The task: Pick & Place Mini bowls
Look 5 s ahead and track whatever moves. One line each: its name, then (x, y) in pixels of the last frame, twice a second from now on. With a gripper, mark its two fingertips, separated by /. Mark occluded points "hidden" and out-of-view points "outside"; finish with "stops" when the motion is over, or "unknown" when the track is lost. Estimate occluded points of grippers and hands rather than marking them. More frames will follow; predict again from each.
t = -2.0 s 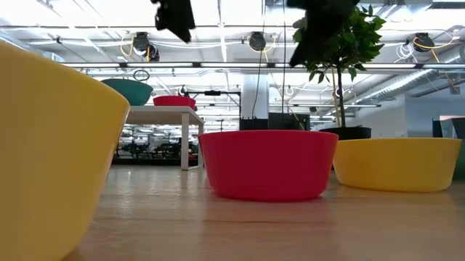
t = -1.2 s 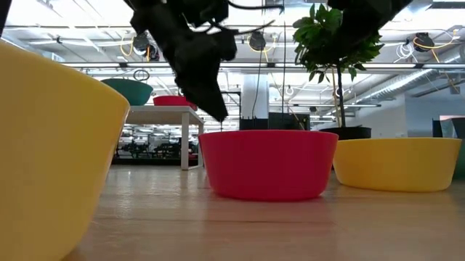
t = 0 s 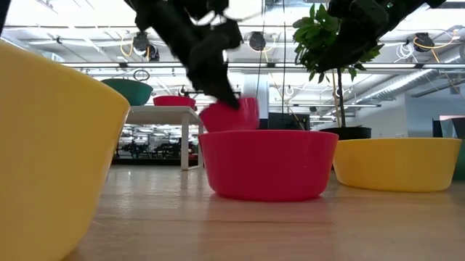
red mini bowl: (230, 117) (202, 66) (191, 78) (179, 90) (170, 100) stops
teal mini bowl: (459, 158) (459, 158) (459, 158) (459, 158) (459, 158) (459, 158) (459, 158) (459, 158) (459, 158) (437, 155) (401, 150)
robot's left gripper: (239, 108)/(240, 108) (213, 56)/(214, 56) (184, 87)/(184, 87) (182, 91)/(182, 91) (181, 91)/(184, 91) (184, 83)/(189, 83) (185, 52)/(192, 46) (196, 36)/(202, 27) (201, 26)/(207, 14) (203, 21)/(209, 8) (203, 22)/(209, 9)
robot's right gripper: (318, 68)/(318, 73) (311, 61)/(313, 67) (309, 59)/(312, 66) (308, 62)/(312, 69) (308, 62)/(312, 69) (308, 62)/(312, 69) (315, 71)/(319, 78) (397, 98)/(399, 110) (429, 135)/(421, 143) (439, 163)/(423, 163) (431, 173)/(429, 173)

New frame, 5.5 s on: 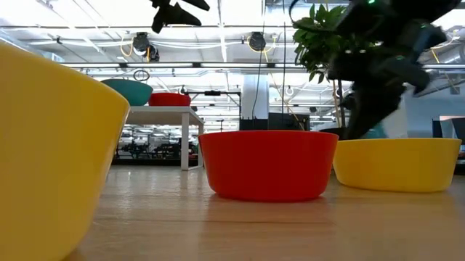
teal mini bowl: (365, 146) (283, 149) (222, 151) (222, 155) (222, 155) (222, 155) (222, 155) (220, 155) (212, 154) (205, 154) (222, 68)
robot's left gripper: (203, 22)/(209, 8) (203, 21)/(210, 7) (203, 21)/(210, 7) (202, 23)/(209, 8) (216, 17)/(223, 1) (236, 47)/(245, 31) (214, 74)/(216, 69) (214, 118)/(206, 121) (209, 149)/(201, 155) (203, 154)/(202, 155) (224, 68)/(224, 68)
robot's right gripper: (347, 148)/(346, 148) (260, 137)/(260, 138) (219, 138)/(219, 138) (220, 133)/(220, 139) (244, 64)/(242, 78) (311, 3)/(306, 19) outside/(350, 13) (364, 17)/(359, 34) (350, 42)/(345, 59) (345, 46)/(340, 63) (344, 49)/(339, 66)

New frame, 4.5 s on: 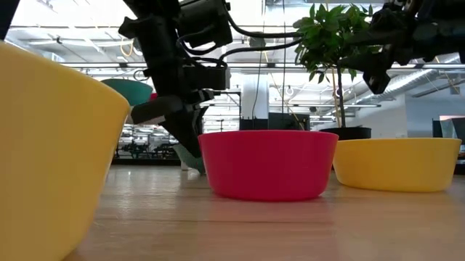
teal mini bowl: (205, 154) (222, 68) (145, 50) (121, 74) (122, 77) (124, 81) stops
yellow mini bowl: (44, 154) (44, 154) (44, 154) (44, 154) (44, 154) (44, 154) (44, 154) (44, 154) (44, 154) (44, 154) (37, 97)
robot's left gripper: (203, 154)/(202, 155) (224, 68)/(224, 68) (153, 48)/(154, 48) (127, 73)/(127, 73) (134, 80)/(134, 80) (136, 75)/(138, 76) (156, 41)/(162, 30) outside outside outside outside

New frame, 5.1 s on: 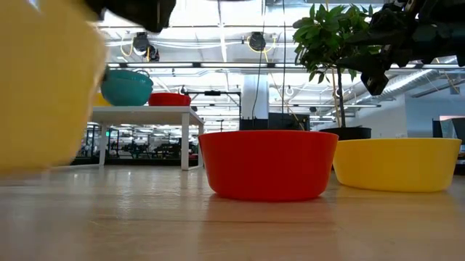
yellow mini bowl: (35, 83) (153, 20) (132, 51) (130, 57) (127, 63) (118, 75) (112, 86) (108, 89) (108, 92) (119, 96) (121, 97)
yellow mini bowl: (106, 101) (106, 101) (106, 101) (106, 101) (106, 101) (106, 101) (106, 101) (106, 101) (108, 101) (119, 101) (122, 102)
robot's left gripper: (3, 132)/(2, 132) (148, 42)/(149, 41) (121, 49)/(121, 49) (113, 62)/(114, 62) (109, 59)/(110, 59) (95, 71)/(95, 71) (95, 81)/(96, 81) (94, 82)/(96, 82) (92, 83)/(103, 81) (123, 77)/(134, 71) (179, 51)/(187, 43)
robot's right gripper: (345, 46)/(339, 63) (344, 46)/(339, 63) (337, 55)/(335, 69) (333, 60)/(333, 73) (333, 61)/(333, 74) (342, 50)/(339, 64) (347, 47)/(342, 63) (347, 47)/(342, 63) (347, 49)/(342, 64) (347, 49)/(342, 64) (346, 54)/(341, 68)

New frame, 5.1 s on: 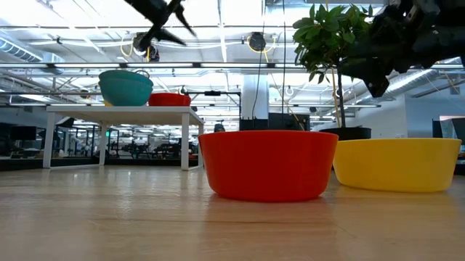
yellow mini bowl: (396, 165) (396, 165) (396, 165) (396, 165) (397, 158) (318, 141) (248, 140) (220, 152) (196, 161) (190, 158) (183, 156)
robot's left gripper: (187, 44)/(195, 35) (206, 18)/(211, 3) (193, 24)/(199, 9) (191, 20)/(198, 5) (189, 10)/outside (189, 8)/outside outside outside (175, 14)/outside (183, 97)/(174, 94) (186, 163)/(174, 168)
robot's right gripper: (345, 58)/(340, 72) (350, 89)/(347, 103) (372, 123)/(370, 137) (382, 156)/(374, 164) (370, 165)/(369, 166) (302, 142)/(302, 142) (221, 150)/(221, 150) (209, 152)/(212, 154) (242, 101)/(248, 109) (304, 65)/(305, 75) (333, 61)/(335, 71)

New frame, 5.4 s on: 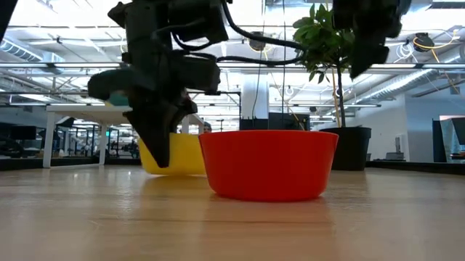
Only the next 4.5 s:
yellow mini bowl: (178, 154) (173, 80) (144, 54) (129, 66) (122, 78) hidden hidden hidden hidden hidden
robot's left gripper: (168, 168)/(167, 168) (190, 76)/(190, 76) (164, 48)/(165, 48) (144, 65)/(144, 65) (145, 79)/(145, 79) (147, 90)/(148, 90) (143, 93)/(146, 94) (144, 76)/(157, 75) (184, 47)/(190, 35) (193, 69)/(202, 50)
robot's right gripper: (349, 70)/(350, 80) (344, 94)/(348, 105) (342, 86)/(344, 98) stops

